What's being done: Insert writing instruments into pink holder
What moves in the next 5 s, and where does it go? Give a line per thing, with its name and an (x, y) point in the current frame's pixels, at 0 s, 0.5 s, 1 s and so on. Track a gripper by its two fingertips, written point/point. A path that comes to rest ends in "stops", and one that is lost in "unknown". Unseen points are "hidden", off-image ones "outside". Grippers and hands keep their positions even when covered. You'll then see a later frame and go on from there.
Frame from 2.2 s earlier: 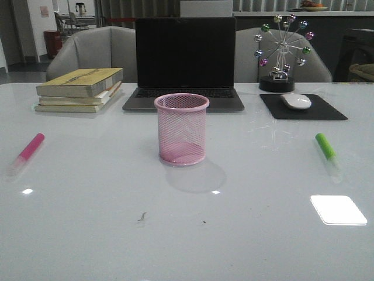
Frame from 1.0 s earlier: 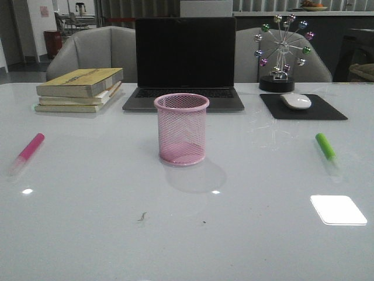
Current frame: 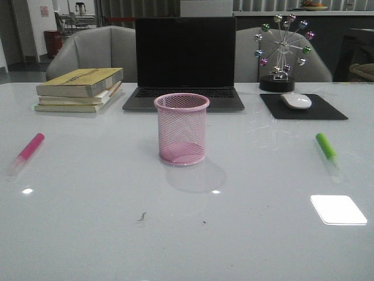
green highlighter pen: (329, 153) (329, 153) (329, 153) (329, 153) (329, 153) (329, 153) (329, 153) (329, 153) (329, 153) (330, 152) (314, 122)
robot's right gripper: outside outside outside outside outside outside (340, 96)/(371, 102) (330, 147)/(358, 150) (326, 160)/(353, 162) (332, 170)/(349, 171) (318, 150)/(334, 152)

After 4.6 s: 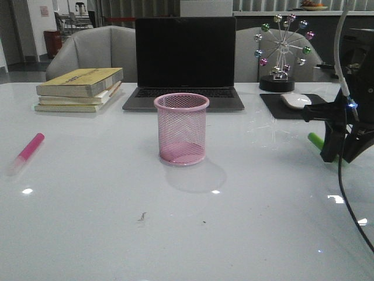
green highlighter pen: (331, 152) (309, 114) (231, 8) (204, 37) (179, 63) (179, 76) (180, 112) (181, 120) stops
robot's right gripper: (332, 171)/(349, 173) (308, 128)/(323, 129) (221, 16)/(235, 18) (182, 47)/(197, 48) (178, 77)/(193, 77) (177, 81)/(191, 80) (172, 92)/(195, 90) (239, 12)/(264, 12) outside outside outside

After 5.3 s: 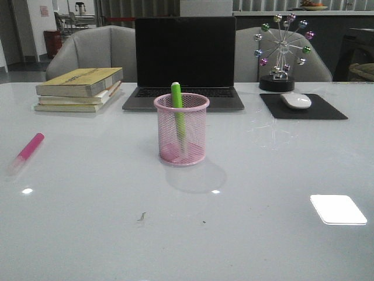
pink highlighter pen: (26, 154) (26, 154) (26, 154) (21, 153) (16, 152) (41, 124) (120, 48) (186, 14) (184, 47) (183, 68) (188, 86)
robot's left gripper: outside outside/(21, 103) outside/(28, 141) (5, 159)/(35, 155) (12, 161)/(24, 159) (39, 142)/(49, 140) (107, 40)/(116, 38) (194, 14)/(205, 12) (182, 49)/(193, 48) (181, 71)/(193, 72) (178, 70)/(196, 70)

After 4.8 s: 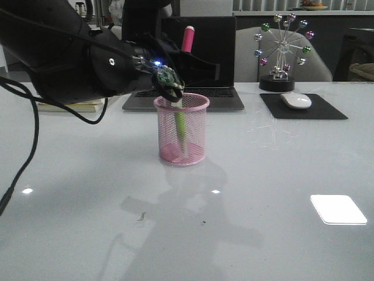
pink highlighter pen: (183, 67) (195, 118) (186, 114) (186, 119) stops
robot's left gripper: (181, 70)/(193, 70) (178, 71)/(197, 72) outside outside outside outside outside stops

